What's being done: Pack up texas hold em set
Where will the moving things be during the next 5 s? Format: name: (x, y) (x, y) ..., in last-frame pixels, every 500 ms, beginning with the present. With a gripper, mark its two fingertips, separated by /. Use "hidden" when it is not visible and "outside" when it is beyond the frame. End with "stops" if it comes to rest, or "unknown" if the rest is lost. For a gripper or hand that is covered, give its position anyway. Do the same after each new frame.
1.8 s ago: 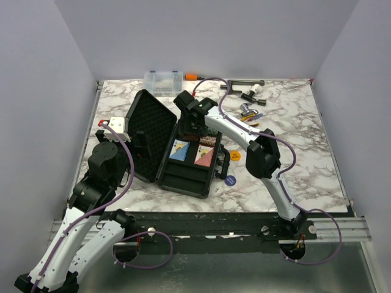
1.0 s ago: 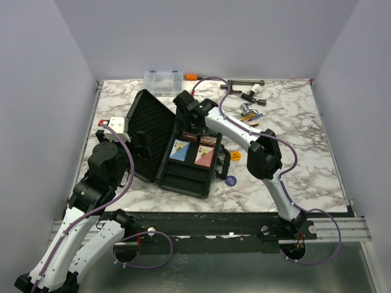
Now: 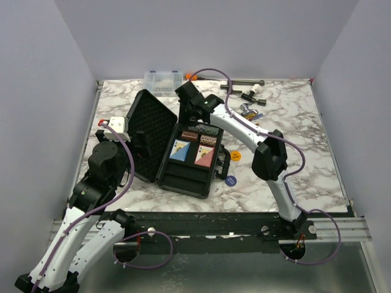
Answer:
robot's right gripper: (180, 125)/(180, 125) (179, 134)/(179, 134) (183, 137)/(184, 138) (175, 126)/(193, 128) (184, 118)/(205, 121) (206, 131)/(228, 129) (230, 154)/(248, 153) (227, 162)/(241, 160) (221, 163)/(233, 161) (216, 163)/(229, 161) (218, 156)/(234, 153)

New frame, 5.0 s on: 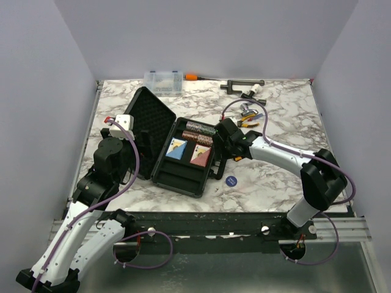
black poker case: (173, 145) (173, 145) (167, 145) stops
robot's left gripper: (126, 135)/(151, 137) (127, 135)/(151, 137) (160, 140)/(180, 146) (209, 139)/(225, 148) (229, 144)/(243, 153) (232, 150)/(241, 155) (230, 153)/(241, 159) (231, 153)/(242, 157) (230, 153)/(241, 158) stops
robot's right gripper: (218, 156)/(233, 153) (228, 154)/(244, 153) (242, 136)/(261, 141) (274, 96)/(291, 109) (284, 95)/(302, 109) (283, 95)/(301, 109) stops

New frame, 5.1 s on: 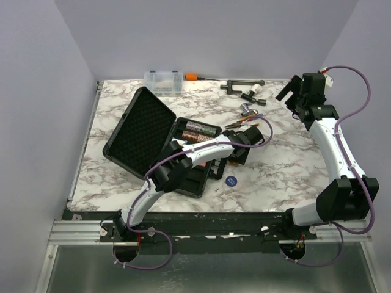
orange blind button: (234, 160) (232, 165) (232, 161) (224, 156) hidden (177, 150) (175, 148) (175, 148) (175, 149) (173, 150) hidden
robot's left gripper: (229, 158)/(238, 161) (228, 162)/(237, 166) (229, 157)/(237, 161) (222, 151)/(231, 154) (189, 148)/(199, 150) (172, 146)/(181, 147) (171, 143)/(180, 143) (170, 143)/(180, 144) (166, 145)/(184, 147) (173, 140)/(192, 143) (193, 149)/(211, 155)
robot's right gripper: (281, 96)/(298, 109) (281, 96)/(298, 109) (281, 95)/(298, 109) (280, 96)/(298, 109) (280, 96)/(297, 109) (279, 95)/(296, 108) (279, 96)/(296, 109) (279, 96)/(296, 109) (279, 96)/(296, 109) (271, 94)/(287, 107) (269, 72)/(274, 91)

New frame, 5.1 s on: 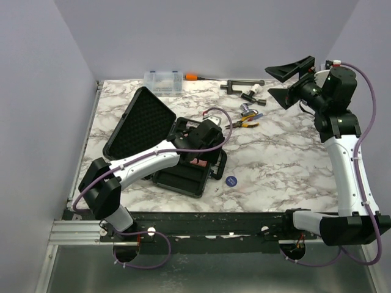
robot's left gripper: (197, 149)/(215, 156) (210, 154)/(227, 161) (217, 162)/(234, 169) (223, 167)/(239, 175) (224, 170)/(240, 178) (225, 174)/(242, 181) (224, 177)/(240, 184) (227, 178)/(241, 185) (227, 178)/(239, 184) (227, 178)/(237, 183) (227, 179)/(236, 183)
robot's right gripper: (267, 69)/(269, 89) (268, 70)/(265, 93) (265, 74)/(262, 96) (261, 76)/(258, 98) (259, 78)/(255, 100) (257, 79)/(254, 100) stops

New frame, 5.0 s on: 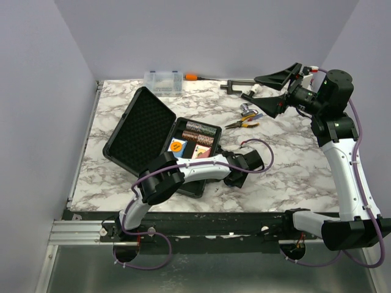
blue blind button: (231, 182) hidden hidden hidden hidden hidden (200, 159) stops
robot's left gripper: (227, 179)/(236, 183) (227, 179)/(236, 183) (227, 179)/(235, 184) (226, 178)/(235, 183) (224, 174)/(233, 179) (210, 159)/(220, 163) (199, 151)/(209, 154) (198, 153)/(208, 156) (197, 153)/(206, 156) (196, 153)/(206, 156) (190, 150)/(208, 155)
robot's right gripper: (255, 79)/(252, 100) (254, 84)/(252, 104) (263, 80)/(267, 101) (277, 85)/(288, 104) (275, 99)/(290, 115) (270, 103)/(285, 118) (263, 109)/(278, 122) (260, 112)/(275, 125) (258, 112)/(272, 125) (256, 114)/(270, 126) (253, 117)/(267, 128)

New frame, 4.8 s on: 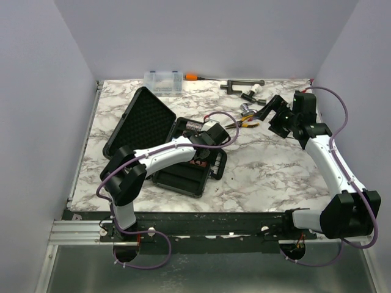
black poker case: (166, 145) (166, 145) (166, 145) (166, 145) (166, 145) (166, 145) (166, 144) (168, 144) (170, 143) (171, 143) (174, 143)
robot's left gripper: (191, 153)/(208, 158) (185, 139)/(207, 145) (158, 132)/(181, 134) (123, 126)/(144, 121) (105, 119)/(118, 111) (101, 125)/(105, 121) (116, 128)/(117, 126) (123, 126)/(124, 125) (127, 125)/(129, 124) (132, 125)/(134, 124) (137, 126)/(138, 125)
robot's right gripper: (255, 115)/(269, 127) (249, 123)/(262, 134) (238, 129)/(250, 139) (229, 130)/(242, 137) (229, 135)/(242, 143) (231, 138)/(244, 146) (231, 141)/(245, 149) (232, 146)/(245, 154) (228, 148)/(238, 153) (200, 131)/(208, 133) (163, 129)/(167, 129)

